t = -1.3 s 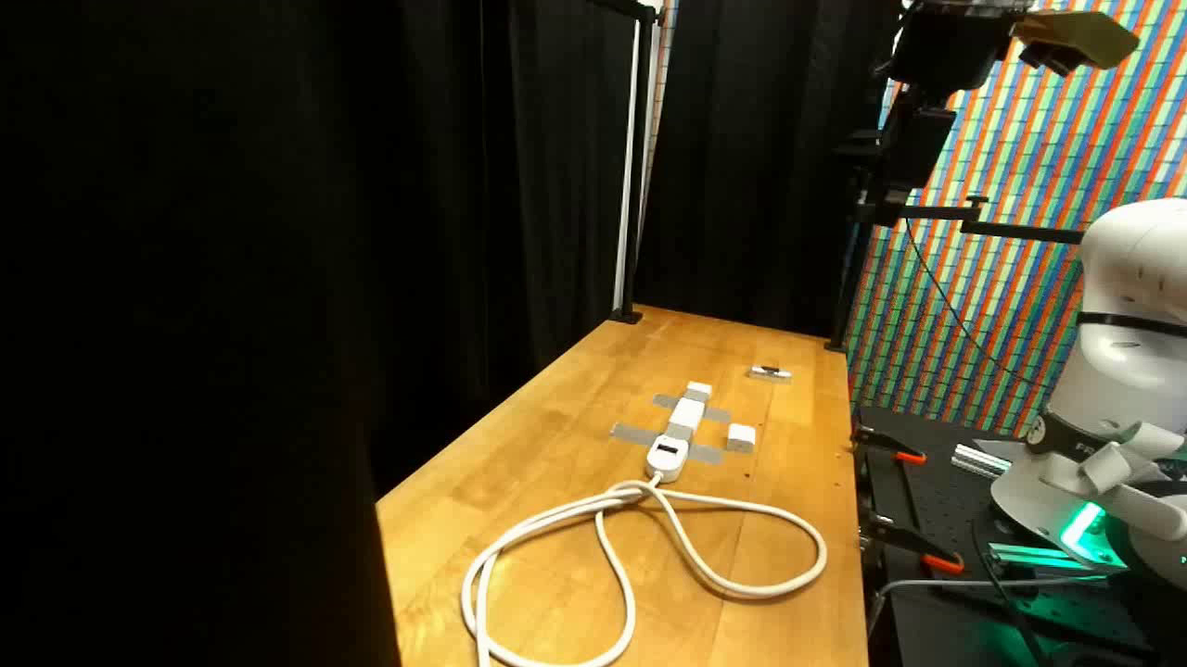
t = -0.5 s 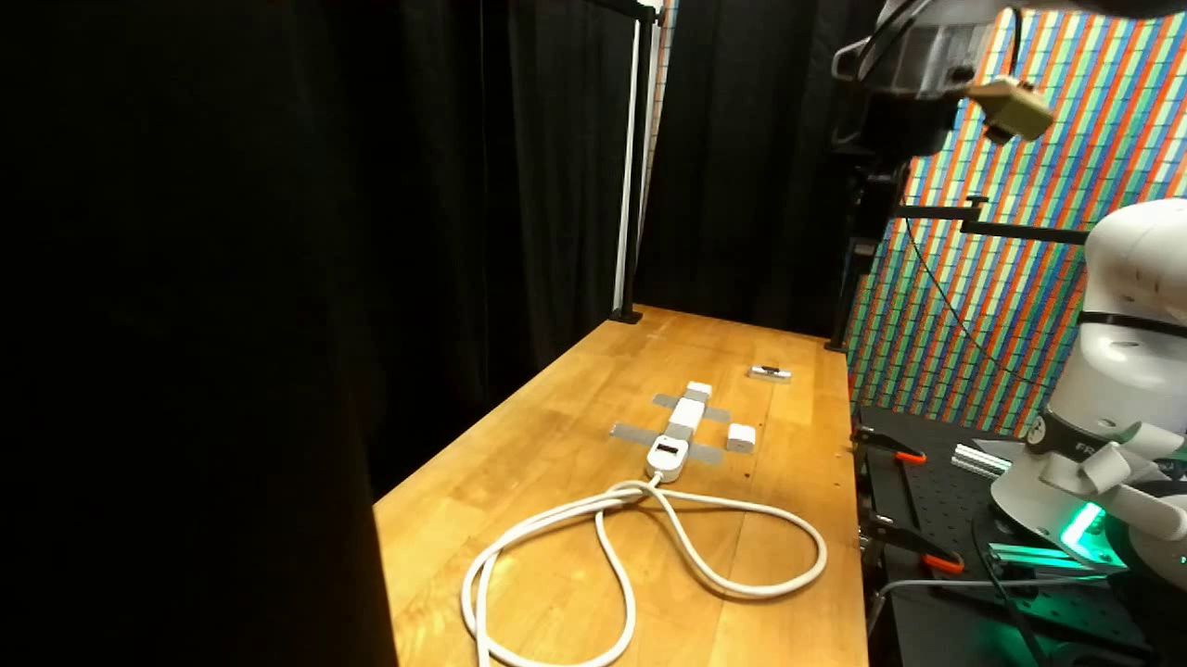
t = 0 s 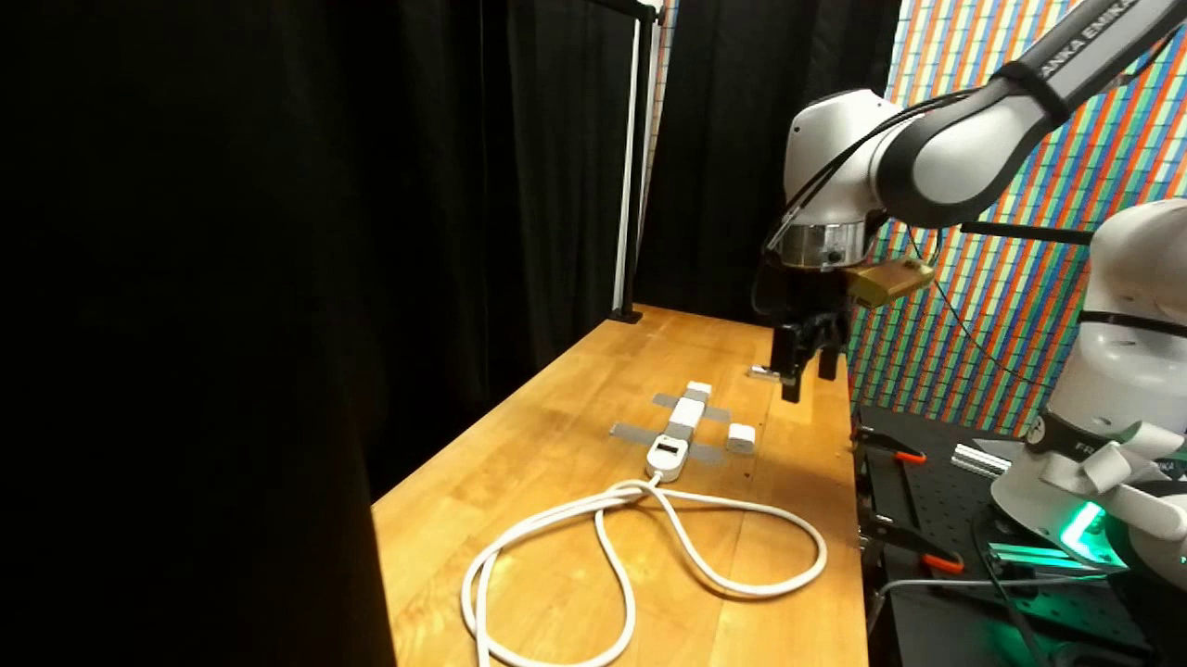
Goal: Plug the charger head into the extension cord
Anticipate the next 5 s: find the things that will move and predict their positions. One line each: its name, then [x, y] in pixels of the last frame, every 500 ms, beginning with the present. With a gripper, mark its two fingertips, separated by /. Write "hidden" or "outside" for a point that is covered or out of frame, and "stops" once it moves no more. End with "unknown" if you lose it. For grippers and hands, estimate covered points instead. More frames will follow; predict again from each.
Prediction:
white charger head: [740, 437] [740, 437] [740, 437] [740, 437] [738, 438] [736, 440] [742, 434] [756, 418] [771, 401] [786, 387] [783, 366]
gripper: [826, 377]/[795, 400] [781, 437]/[733, 439] [778, 461]/[727, 461] [771, 452]/[723, 455] [761, 439]/[716, 439] [746, 450]/[721, 449] [744, 449]/[718, 450] [773, 421]/[749, 423] [797, 398]/[773, 396] [795, 401]/[772, 400] [806, 370]/[777, 370]

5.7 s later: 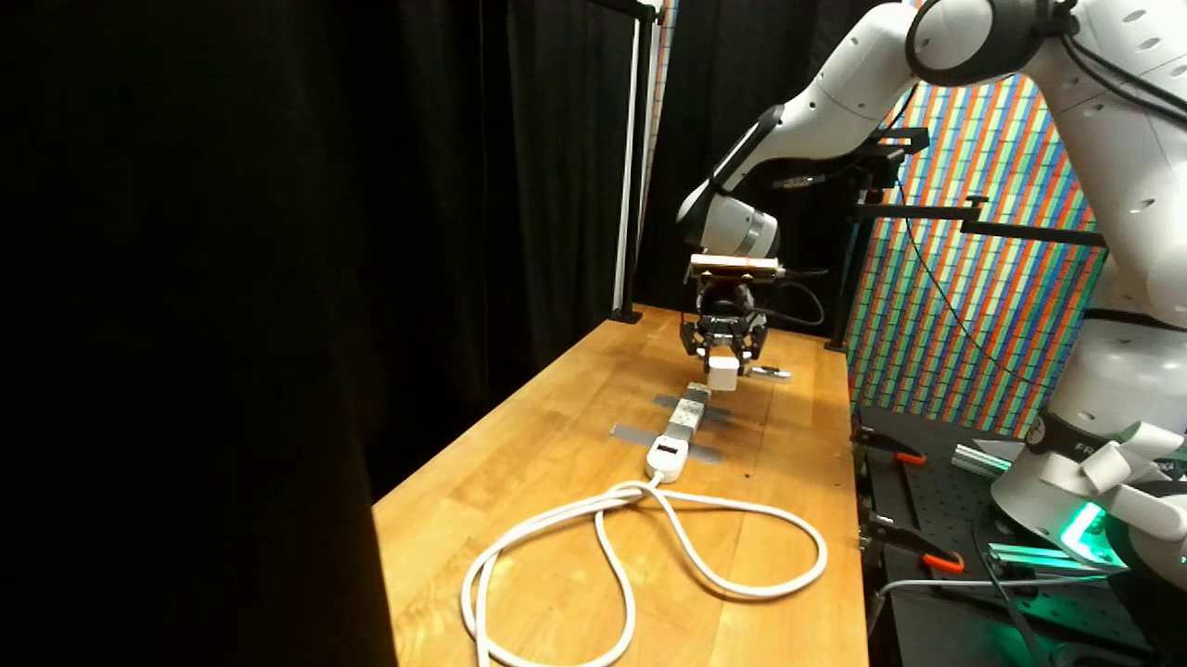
white charger head: [721, 372] [688, 352] [688, 364] [696, 383] [691, 388] stops
gripper: [745, 374]/[715, 373] [703, 350]/[677, 346] [702, 362]/[676, 360] [716, 382]/[689, 383] [709, 385]/[683, 385] [707, 392]/[681, 390] [707, 393]/[682, 390] [709, 392]/[683, 389] [709, 393]/[684, 389] [714, 394]/[680, 389] [729, 379]/[679, 370]

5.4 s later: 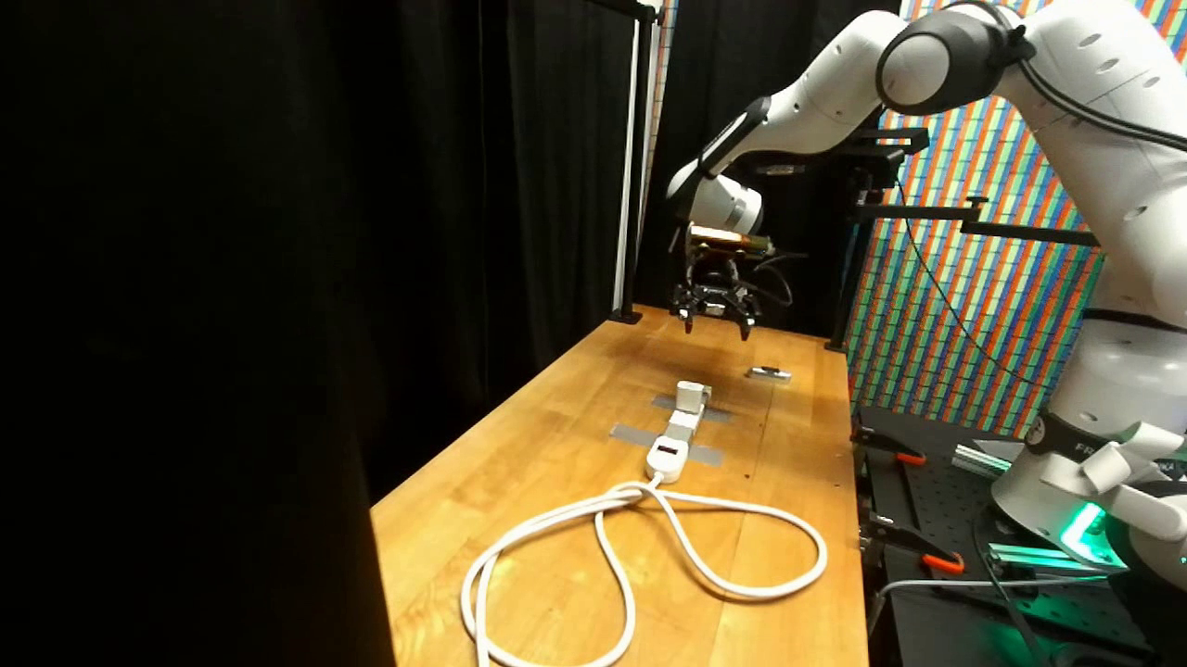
gripper: [747, 338]/[695, 332] [754, 318]/[700, 318] [748, 328]/[700, 332] [720, 325]/[680, 325] [726, 322]/[686, 322] [714, 331]/[696, 335] [696, 355]/[694, 356] [695, 371]/[692, 371] [696, 385]/[692, 386] stops

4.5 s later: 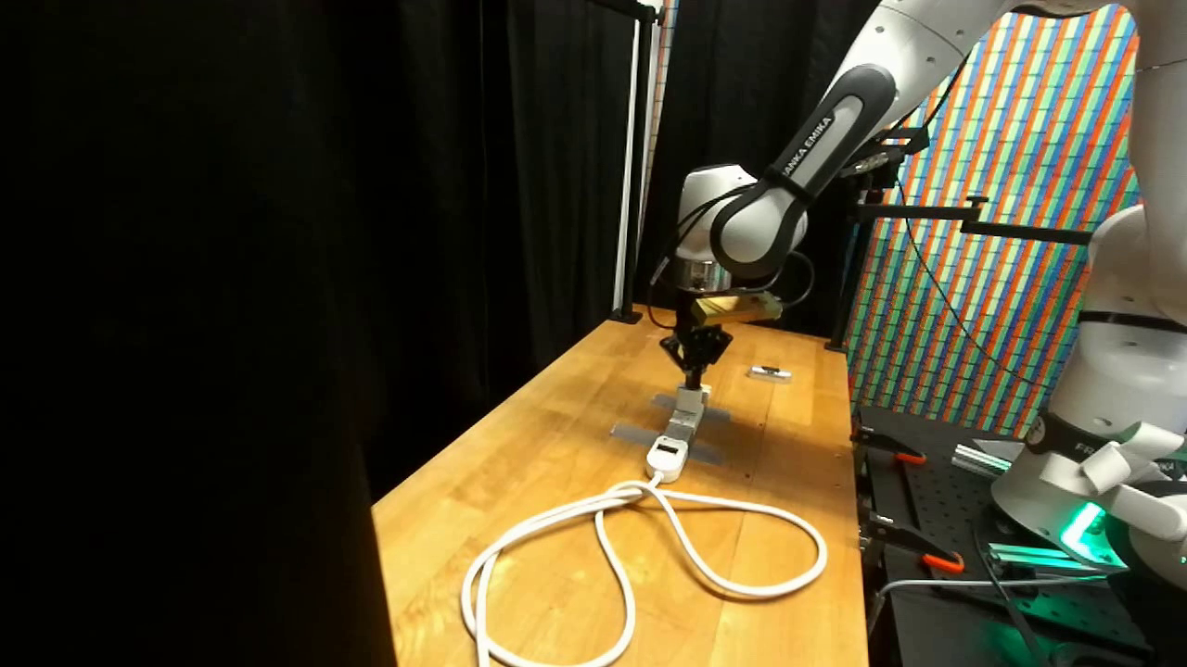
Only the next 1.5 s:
gripper: [693, 387]/[690, 387] [693, 389]/[690, 389] [694, 388]/[690, 388] [719, 371]/[691, 373]

